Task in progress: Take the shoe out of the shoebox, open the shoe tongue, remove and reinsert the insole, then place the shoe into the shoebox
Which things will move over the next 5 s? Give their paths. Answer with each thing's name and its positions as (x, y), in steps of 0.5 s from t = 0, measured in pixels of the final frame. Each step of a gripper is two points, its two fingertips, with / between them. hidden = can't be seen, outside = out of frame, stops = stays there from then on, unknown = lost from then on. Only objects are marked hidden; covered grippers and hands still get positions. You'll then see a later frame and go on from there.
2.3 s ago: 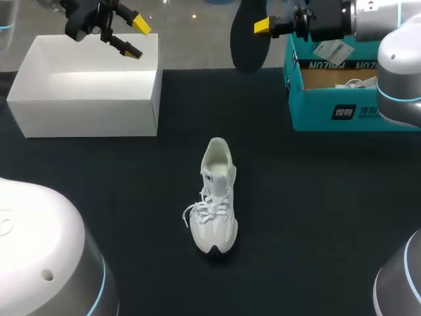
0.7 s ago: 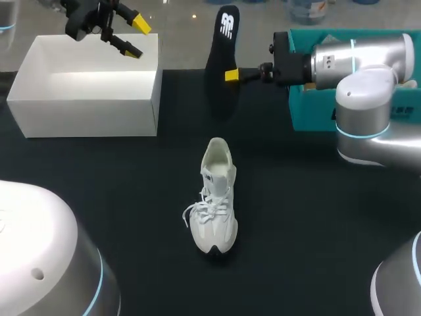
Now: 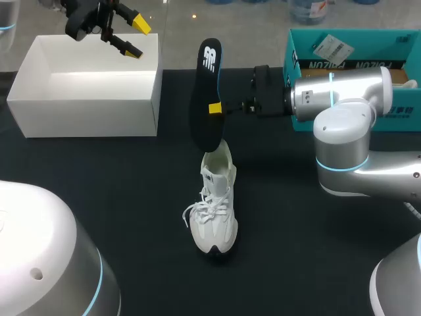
black insole: (207, 98) (204, 110) (205, 115) (208, 110) (208, 121) (216, 106) (219, 110) (223, 114) (223, 114) (220, 112) (217, 112)
robot's right gripper: (209, 109)/(210, 109) (203, 126)/(204, 126) (206, 127)/(206, 127) (209, 121)/(210, 121) (209, 132)/(210, 132) (217, 119)/(217, 119) (230, 125)/(231, 125) (229, 134)/(229, 134) (227, 121)/(228, 121) (225, 120)/(225, 120) (219, 124)/(220, 124)

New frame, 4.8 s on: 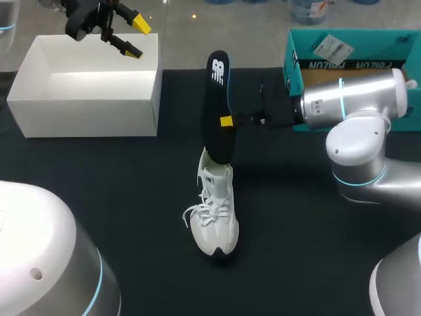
black insole: (218, 110) (214, 116) (215, 130) (215, 143) (216, 148) (216, 153) (216, 156) (216, 159) (216, 164) (215, 171) (215, 176)
robot's right gripper: (222, 122)/(222, 122) (217, 128)/(217, 128) (215, 142)/(216, 142) (217, 157)/(217, 157) (216, 165)/(218, 164) (213, 156)/(224, 150) (220, 153)/(221, 153) (218, 168)/(218, 168) (216, 155)/(220, 153) (219, 152)/(219, 152) (218, 166)/(218, 165)

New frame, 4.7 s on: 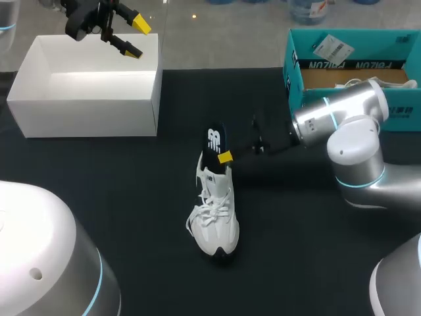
black insole: (215, 173) (214, 178) (214, 182) (214, 187) (214, 192) (215, 193) (215, 195) stops
robot's right gripper: (219, 160)/(220, 160) (214, 162)/(217, 160) (217, 149)/(217, 149) (215, 164)/(215, 163) (213, 166)/(215, 165) (213, 155)/(214, 154) (214, 164)/(215, 164) (209, 160)/(215, 160) (206, 147)/(223, 152) (211, 146)/(220, 149) (215, 149)/(215, 149)

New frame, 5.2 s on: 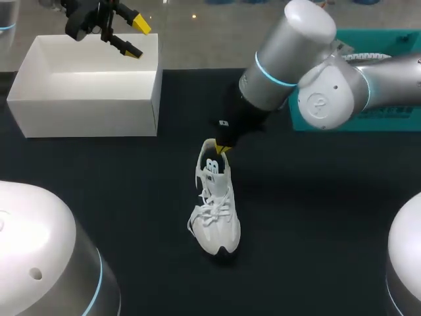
robot's right gripper: (217, 151)/(217, 151) (216, 155)/(216, 155) (213, 165)/(213, 165) (209, 172)/(209, 172) (211, 163)/(211, 163) (211, 172)/(211, 172) (213, 178)/(213, 178) (214, 179)/(214, 179) (216, 173)/(216, 173) (203, 178)/(224, 179) (195, 177)/(229, 179)

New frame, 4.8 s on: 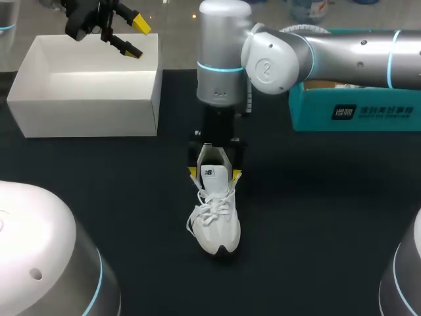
robot's right gripper: (197, 178)/(230, 180) (194, 178)/(228, 179) (194, 186)/(229, 189) (195, 193)/(222, 197) (214, 193)/(215, 193) (222, 186)/(222, 186) (225, 184)/(225, 184) (216, 177)/(216, 177) (218, 173)/(218, 173) (222, 161)/(222, 161) (231, 157)/(231, 157)

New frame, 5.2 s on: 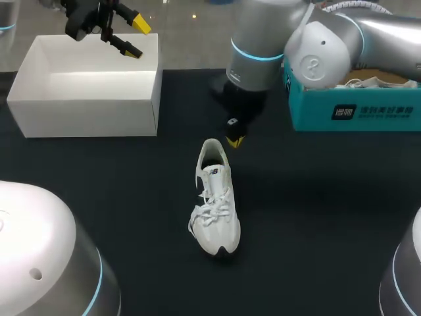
white sneaker: (215, 199) (215, 199) (215, 199) (215, 199) (215, 199) (215, 201) (215, 203) (222, 191) (237, 161) (240, 131) (243, 125)
black insole: (216, 203) (216, 203) (216, 203) (216, 203) (216, 203) (216, 204) (216, 206) (223, 195) (238, 165) (240, 135) (244, 129)
robot's right gripper: (233, 146)/(233, 146) (232, 144)/(232, 144) (218, 142)/(218, 142) (215, 145)/(218, 127) (211, 157)/(211, 129) (212, 169)/(212, 142) (214, 162)/(214, 152) (214, 157)/(214, 153) (229, 124)/(229, 120) (233, 83)/(233, 78) (235, 76)/(235, 71)

